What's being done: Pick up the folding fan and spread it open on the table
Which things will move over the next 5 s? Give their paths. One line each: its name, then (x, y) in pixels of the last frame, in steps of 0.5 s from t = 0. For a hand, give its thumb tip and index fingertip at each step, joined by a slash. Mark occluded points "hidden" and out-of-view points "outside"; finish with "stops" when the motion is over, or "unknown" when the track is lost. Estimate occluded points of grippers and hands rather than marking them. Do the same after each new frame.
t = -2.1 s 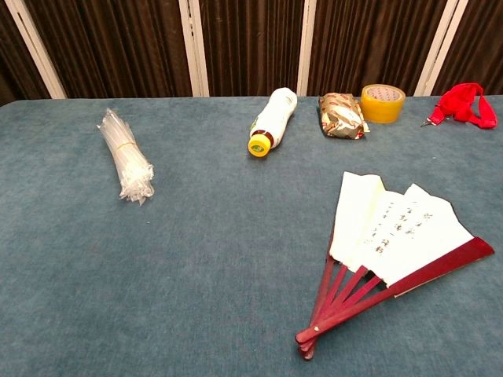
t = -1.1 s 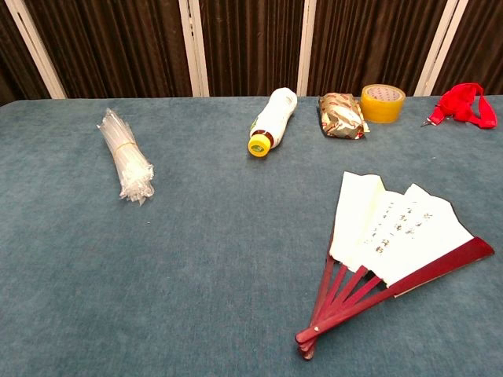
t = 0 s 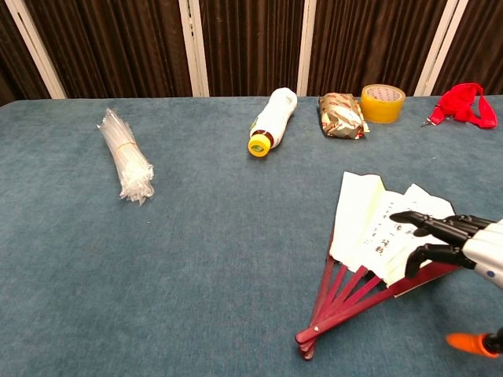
red-ribbed paper folding fan: (390, 248) (390, 249) (392, 251) (396, 255) (400, 228) (398, 175) (381, 102) (343, 69) (226, 91) (168, 89) (160, 82)
right robot hand: (448, 339)/(410, 275) (421, 319)/(398, 277) (401, 311)/(392, 286) (393, 303)/(398, 290) (396, 249)/(408, 243) (391, 162)/(405, 153) (355, 44)/(371, 26) (295, 5)/(313, 0) (169, 16)/(187, 0) (87, 6)/(112, 0) (75, 0)/(103, 0)

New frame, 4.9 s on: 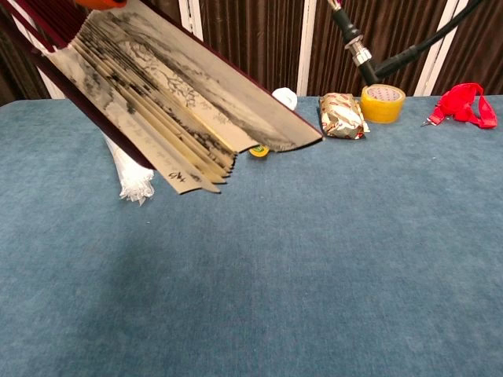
red-ribbed paper folding fan: (160, 82) (161, 81) (165, 70) (171, 69) (181, 77) (175, 85) (189, 53) (367, 67) (393, 69) (395, 65) (391, 57)
left robot hand: outside (0, 145)/(34, 91) (68, 131)/(98, 90) (113, 120)/(106, 88) (112, 107)/(96, 85) (78, 89)/(69, 67) (57, 68)/(44, 47) (50, 53)/(33, 37) (49, 36)/(42, 18) (26, 58)/(55, 21) (0, 63)/(4, 4)
right robot hand: (75, 0)/(102, 0) (79, 0)/(106, 0) outside outside outside (187, 0)/(214, 0) (250, 0)/(279, 0) (316, 4)/(338, 0) (345, 2)/(368, 0) outside outside

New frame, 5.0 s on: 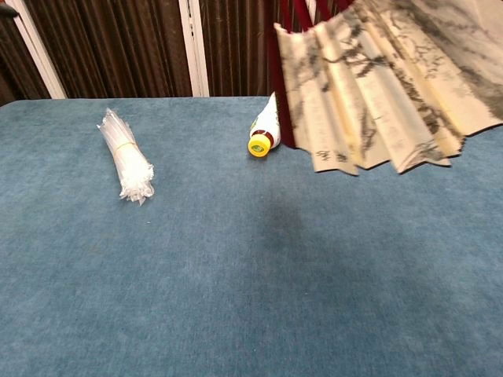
red-ribbed paper folding fan: (391, 57) (314, 67) (271, 80) (268, 77) (269, 80) (262, 83) (245, 80) (240, 91) (256, 102) (263, 75) (263, 59)
left robot hand: (0, 63)/(4, 4) (42, 102)/(80, 38) (115, 123)/(134, 69) (158, 153)/(163, 100) (174, 154)/(160, 115) (156, 125)/(134, 102) (142, 104)/(115, 83) (123, 85)/(99, 59) (131, 64)/(108, 31) (161, 44)/(130, 19) (204, 38)/(174, 22)
right robot hand: outside outside outside outside outside outside outside (293, 7)/(322, 0) (345, 5)/(371, 0) (362, 0)/(387, 0) (355, 29)/(379, 17)

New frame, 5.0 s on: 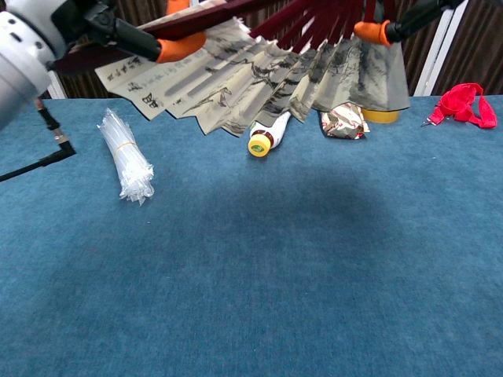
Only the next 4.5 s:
red-ribbed paper folding fan: (263, 59) (288, 66) (303, 68) (329, 75) (356, 78) (385, 100) (401, 110) (428, 149) (436, 228) (436, 228)
left robot hand: (204, 38)/(174, 22) (216, 62)/(193, 47) (211, 71)/(189, 55) (196, 78)/(174, 63) (200, 86)/(180, 71) (230, 97)/(214, 83) (225, 111)/(216, 93) (218, 129)/(266, 44) (159, 118)/(208, 22) (44, 120)/(89, 24)
right robot hand: (355, 29)/(379, 17) (379, 47)/(399, 36) (388, 45)/(409, 33) (423, 46)/(442, 31) (441, 49)/(458, 35) (447, 79)/(460, 61) (464, 89)/(475, 68) (501, 149)/(501, 118) outside outside

